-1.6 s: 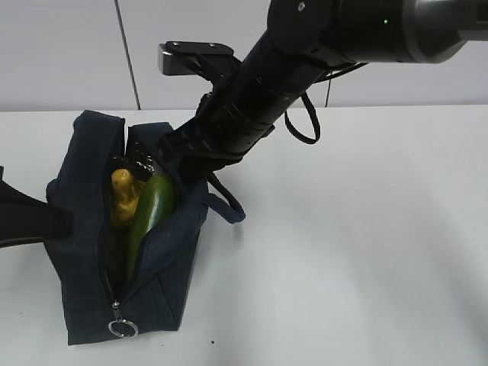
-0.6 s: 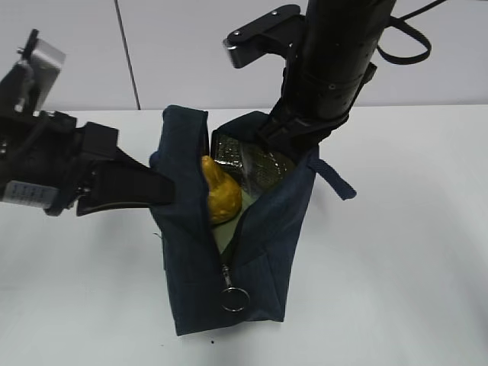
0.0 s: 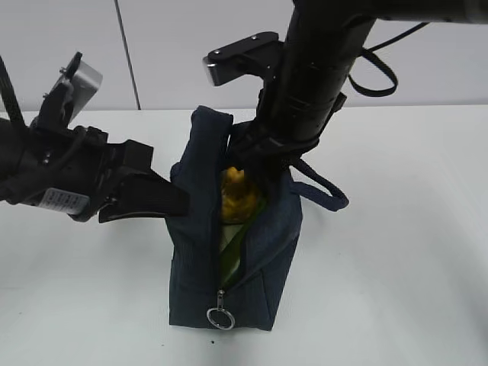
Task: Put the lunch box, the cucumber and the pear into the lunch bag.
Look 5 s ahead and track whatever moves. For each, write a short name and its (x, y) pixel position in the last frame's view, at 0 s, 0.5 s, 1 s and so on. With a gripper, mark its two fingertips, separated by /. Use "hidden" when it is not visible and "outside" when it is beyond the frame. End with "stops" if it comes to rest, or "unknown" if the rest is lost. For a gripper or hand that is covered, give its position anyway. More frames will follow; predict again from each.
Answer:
green cucumber: (246, 238) (243, 242) (240, 246) (238, 249) (238, 249) (238, 249) (238, 249) (239, 248) (242, 247) stops
robot's left gripper: (186, 205)/(186, 205) (180, 204)/(190, 200) (173, 224)/(191, 220) (173, 227)/(191, 225) (173, 226)/(191, 224) (173, 225)/(190, 225) (181, 225)/(182, 225) (182, 229)/(183, 229) (187, 228)/(187, 228) (190, 222)/(190, 222) (190, 222)/(190, 222)
robot's right gripper: (268, 173)/(269, 173) (250, 176)/(273, 160) (256, 179)/(282, 158) (243, 155)/(272, 134) (285, 162)/(314, 135) (305, 274)/(332, 238) (268, 340)/(291, 294) (274, 364)/(299, 327) outside/(284, 335) outside/(261, 339) outside/(259, 347)

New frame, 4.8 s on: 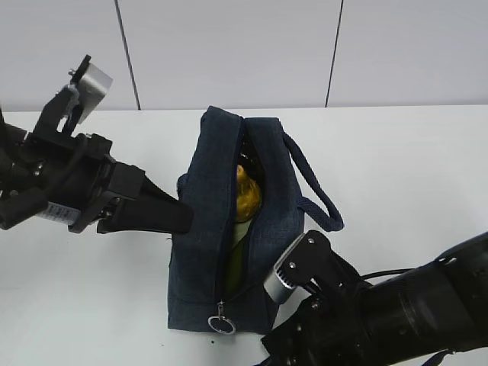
robot's left gripper: (190, 222)/(190, 222) (190, 222)/(190, 222) (193, 216)/(193, 216) (193, 215)/(193, 215) (193, 215)/(193, 215) (193, 215)/(193, 215) (193, 215)/(193, 215) (193, 215)/(194, 215) (194, 218)/(194, 218) (186, 237)/(203, 235) (183, 234)/(194, 234)
robot's right gripper: outside/(263, 355) outside/(256, 343) outside/(244, 334) (224, 359)/(234, 319) (212, 350)/(219, 325) (214, 337)/(214, 337) (221, 337)/(221, 337) (224, 312)/(224, 311) (230, 270)/(230, 269) (227, 250)/(227, 250) (219, 214)/(220, 213)

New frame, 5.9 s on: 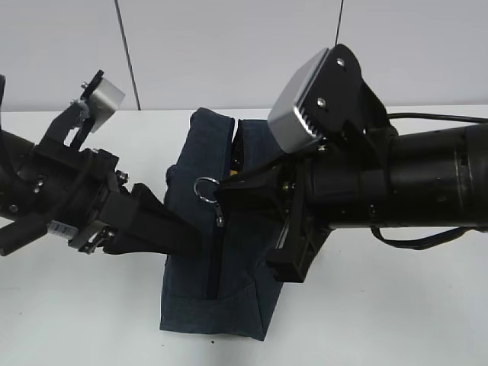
robot's left gripper: (184, 242)/(198, 244) (186, 236)/(203, 237) (191, 224)/(199, 225) (187, 233)/(195, 234) (188, 235)/(189, 236) (187, 238)/(188, 238) (187, 239)/(188, 239) (187, 240)/(187, 240) (186, 242)/(186, 242) stops
robot's right gripper: (219, 195)/(220, 194) (220, 200)/(220, 200) (223, 198)/(224, 197) (228, 193)/(229, 193) (229, 185)/(229, 185) (230, 179)/(230, 178) (234, 173)/(234, 173) (229, 154)/(229, 154) (235, 148)/(235, 148) (244, 130)/(244, 129) (231, 118)/(232, 118)

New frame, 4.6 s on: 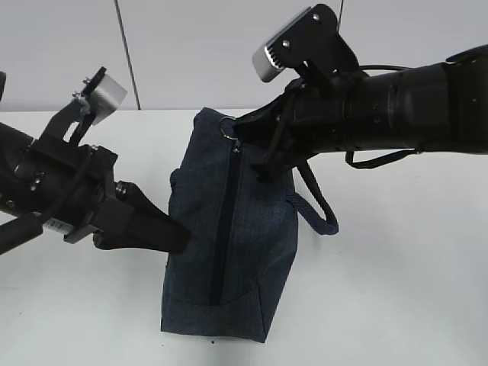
dark blue lunch bag: (230, 226) (230, 226) (230, 226) (230, 226) (230, 226) (230, 225) (227, 226) (224, 227) (224, 228) (218, 223) (208, 214)
robot's left gripper: (186, 242)/(186, 242) (184, 245)/(184, 245) (184, 247)/(184, 247) (184, 247)/(184, 247) (181, 245)/(190, 250) (183, 133)/(203, 130) (209, 130)/(225, 124) (219, 137)/(220, 137) (223, 139)/(224, 139) (222, 134)/(224, 134) (220, 118)/(221, 118)
robot's right gripper: (241, 129)/(241, 129) (233, 115)/(233, 114) (252, 100)/(252, 100) (248, 102)/(248, 102) (248, 100)/(248, 99) (248, 100)/(248, 99) (248, 99)/(248, 99) (248, 100)/(248, 100) (259, 97)/(259, 97) (259, 100)/(259, 100) (261, 111)/(261, 111)

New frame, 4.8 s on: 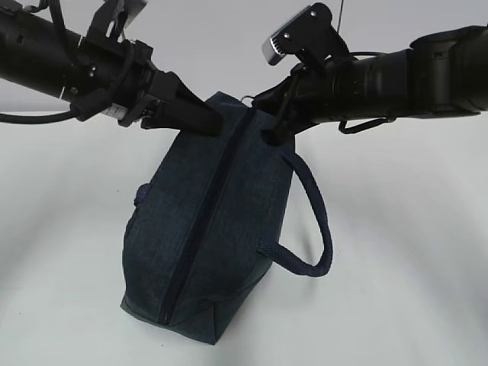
dark blue lunch bag: (210, 218) (205, 207) (207, 202) (219, 193) (221, 190) (216, 192) (211, 194) stops
robot's left gripper: (220, 125)/(221, 124) (221, 109)/(222, 109) (223, 106)/(224, 105) (234, 104)/(235, 103) (221, 97)/(239, 91) (148, 38)/(171, 36) (49, 46)/(78, 49) outside outside stops
robot's right gripper: (259, 108)/(259, 108) (264, 115)/(264, 115) (262, 119)/(267, 114) (281, 103)/(303, 85) (299, 60)/(327, 45) (331, 56)/(364, 42) (350, 125)/(380, 113) (374, 161)/(399, 141) (363, 166)/(388, 161) (320, 198)/(339, 189) (356, 208)/(372, 190)

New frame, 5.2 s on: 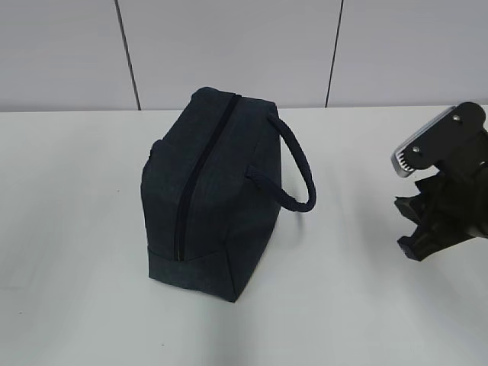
robot's right gripper: (395, 210)/(413, 194) (400, 184)/(423, 176) (298, 159)/(315, 149) (356, 259)/(370, 243) (380, 209)/(398, 193) outside outside stops

